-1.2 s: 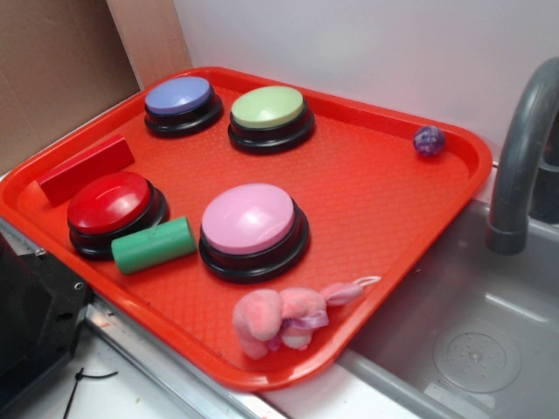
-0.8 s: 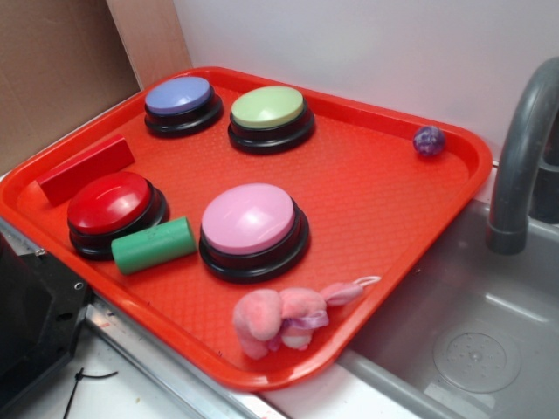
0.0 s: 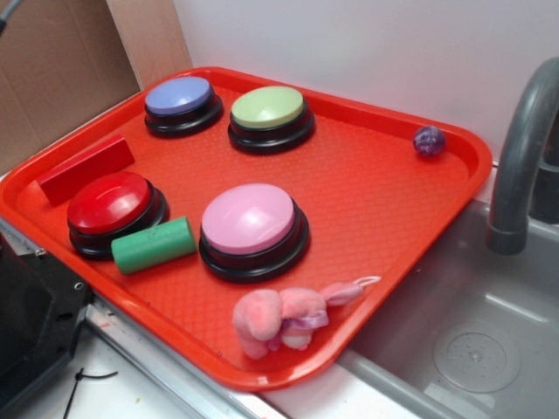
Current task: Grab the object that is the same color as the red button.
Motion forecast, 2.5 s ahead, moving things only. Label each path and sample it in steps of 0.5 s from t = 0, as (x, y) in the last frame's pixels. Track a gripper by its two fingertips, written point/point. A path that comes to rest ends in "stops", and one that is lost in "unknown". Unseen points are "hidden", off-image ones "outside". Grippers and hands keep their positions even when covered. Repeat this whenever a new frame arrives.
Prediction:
red rectangular block: (86, 169) (86, 169) (86, 169) (86, 169) (68, 153) (50, 136)
robot's right gripper: outside outside/(23, 121) (25, 124)/(72, 141) (75, 156)/(116, 170) (84, 169)/(111, 179) (58, 119)/(84, 127)

